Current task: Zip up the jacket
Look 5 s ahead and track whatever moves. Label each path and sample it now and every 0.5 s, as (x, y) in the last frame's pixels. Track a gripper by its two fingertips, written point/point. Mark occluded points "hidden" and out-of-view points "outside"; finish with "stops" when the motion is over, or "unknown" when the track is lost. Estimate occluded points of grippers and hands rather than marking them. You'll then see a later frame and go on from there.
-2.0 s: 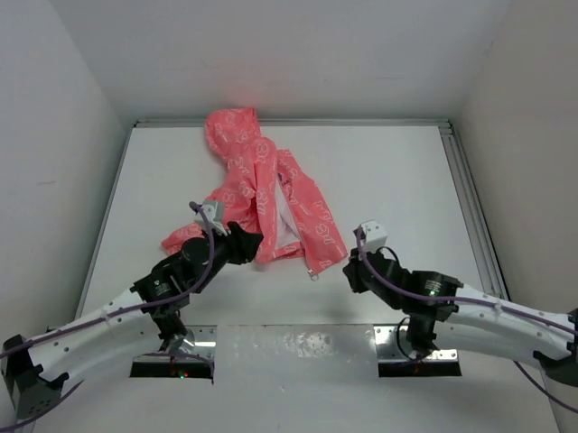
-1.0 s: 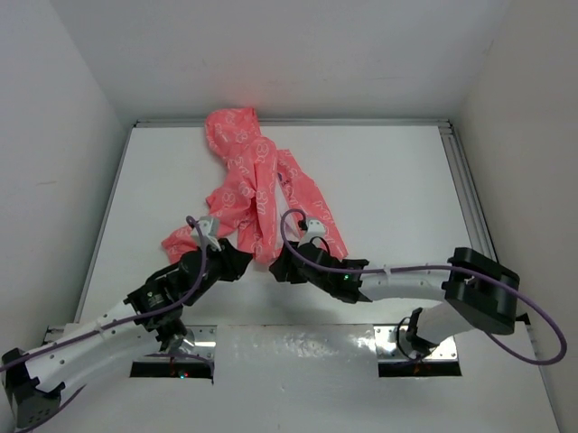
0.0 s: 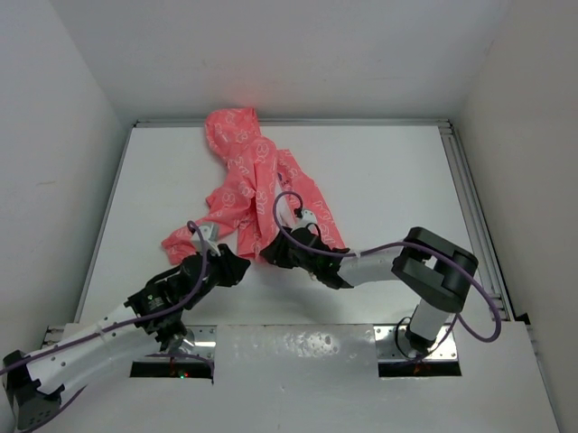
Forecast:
robot's left gripper: (244, 260)/(247, 260) (245, 259)/(257, 260) (269, 256)/(280, 257) (277, 258)/(286, 259) (283, 258)/(292, 259) (288, 259)/(294, 260) (293, 257)/(293, 257) (288, 260)/(288, 260) stops
robot's right gripper: (263, 251)/(268, 252) (280, 251)/(280, 251) (296, 255)/(296, 255) (297, 258)/(297, 258) (296, 256)/(296, 256) (296, 255)/(296, 255) (296, 255)/(296, 255) (293, 251)/(296, 259) (288, 245)/(291, 250) (289, 250)/(293, 255) (285, 249)/(287, 251)

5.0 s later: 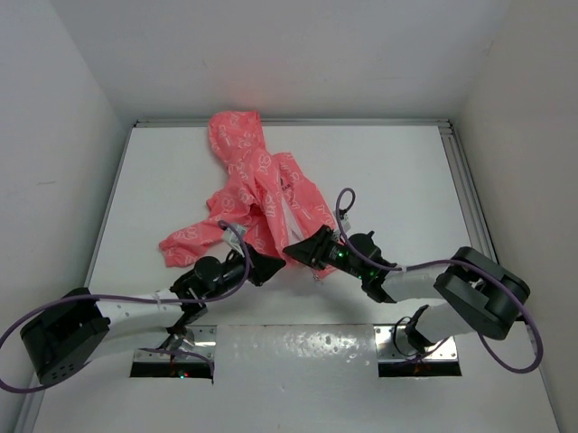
robot's left gripper: (285, 260)/(285, 260) (285, 261)/(285, 261) (283, 259)/(287, 261) (284, 258)/(286, 259) (283, 258)/(285, 259) (285, 258)/(285, 258) (275, 254)/(275, 254) (268, 256)/(268, 256) (268, 249)/(268, 249) (267, 253)/(267, 253) (267, 255)/(267, 255)
robot's right gripper: (285, 249)/(287, 251) (285, 253)/(285, 254) (281, 251)/(281, 251) (282, 251)/(282, 251) (283, 253)/(283, 253) (284, 253)/(284, 253) (296, 250)/(303, 253) (330, 276)/(330, 276) (319, 272)/(326, 271) (316, 275)/(324, 273) (317, 276)/(317, 276)

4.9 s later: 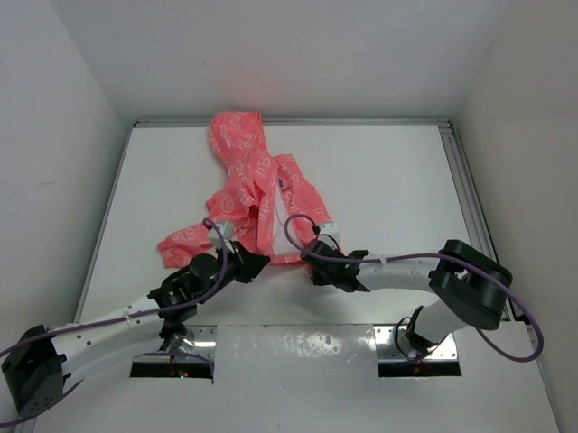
robot's left gripper: (267, 255)/(267, 255) (269, 247)/(269, 247) (272, 246)/(272, 246) (269, 250)/(269, 250) (267, 253)/(267, 253) (266, 255)/(266, 255) (267, 256)/(267, 256) (266, 256)/(266, 256) (265, 256)/(265, 256) (272, 256)/(272, 256) (279, 254)/(279, 254)
robot's right gripper: (317, 273)/(317, 273) (306, 267)/(306, 267) (305, 271)/(305, 271) (306, 286)/(313, 285) (300, 290)/(310, 286) (303, 289)/(314, 284) (296, 286)/(307, 281) (300, 284)/(304, 283) (304, 286)/(304, 286) (302, 270)/(302, 270) (295, 264)/(295, 264)

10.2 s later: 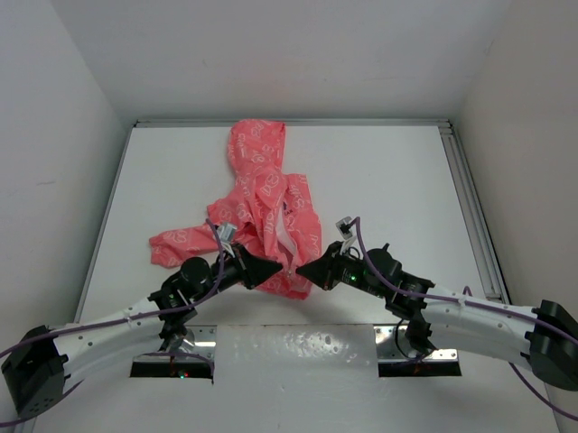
robot's left gripper: (280, 262)/(280, 262) (281, 263)/(281, 263) (280, 264)/(280, 264) (280, 263)/(280, 263) (280, 264)/(280, 264) (280, 266)/(280, 266) (280, 265)/(280, 265) (281, 272)/(281, 272) (279, 270)/(279, 270) (280, 272)/(280, 272) (281, 287)/(281, 287)
robot's right gripper: (297, 268)/(297, 268) (297, 268)/(297, 268) (297, 269)/(297, 269) (297, 269)/(297, 269) (297, 269)/(297, 269) (296, 267)/(296, 267) (295, 260)/(295, 260) (294, 262)/(294, 262) (286, 254)/(286, 254) (290, 254)/(290, 254) (291, 262)/(302, 262)

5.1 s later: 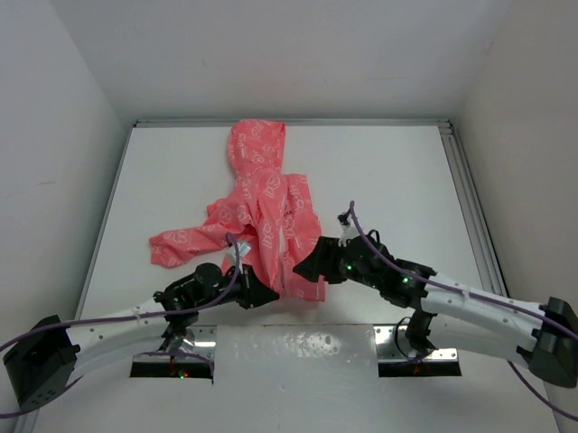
robot's right gripper: (295, 267)/(312, 267) (293, 319)/(299, 316) (283, 309)/(293, 305) (280, 305)/(287, 302) (282, 301)/(282, 301) (278, 305)/(278, 305) (276, 302)/(276, 302) (274, 299)/(274, 299) (270, 297)/(272, 298) (278, 305)/(281, 305) (279, 307)/(285, 307)

